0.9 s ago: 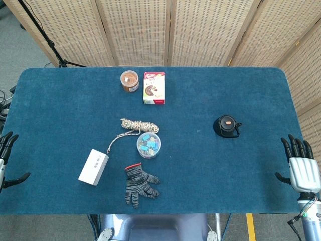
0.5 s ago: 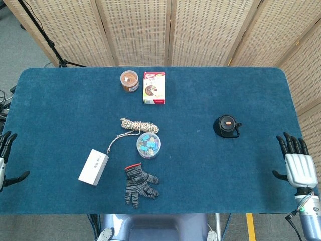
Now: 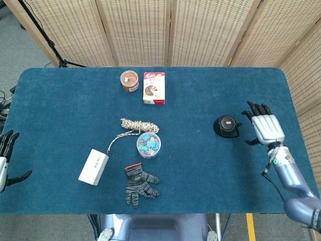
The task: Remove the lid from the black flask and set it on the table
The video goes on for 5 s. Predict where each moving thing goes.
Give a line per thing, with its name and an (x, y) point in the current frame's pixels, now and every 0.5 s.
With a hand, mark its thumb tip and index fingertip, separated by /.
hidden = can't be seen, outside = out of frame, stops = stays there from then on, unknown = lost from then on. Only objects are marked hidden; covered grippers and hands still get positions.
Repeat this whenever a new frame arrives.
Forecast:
black round flask lid: (228, 123) (228, 123) (228, 123) (228, 123) (228, 123) (228, 122) (228, 120) (227, 120) (226, 121) (234, 137) (239, 151)
left robot hand: (32, 171)/(19, 133) (32, 171)/(21, 133) (33, 170)/(22, 133) (34, 170)/(23, 132) (34, 170)/(24, 132) (34, 169)/(24, 132) (35, 169)/(24, 132) (35, 169)/(25, 132) (35, 170)/(25, 133) (35, 172)/(26, 134) (36, 173)/(27, 135)
right robot hand: (246, 142)/(242, 113) (230, 124)/(228, 112) (228, 124)/(226, 115) (228, 125)/(227, 117) (229, 125)/(228, 118) (229, 124)/(228, 118) (229, 123)/(228, 117) (228, 123)/(227, 117) (226, 123)/(226, 117) (235, 140)/(233, 134) (241, 154)/(239, 147)

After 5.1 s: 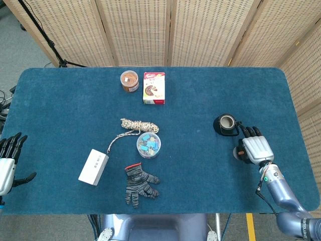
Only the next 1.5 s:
black round flask lid: (240, 153) (240, 161) stops
right robot hand: (242, 156)/(240, 150) (245, 161)/(242, 150) (250, 160)/(246, 141) (258, 171)/(257, 140)

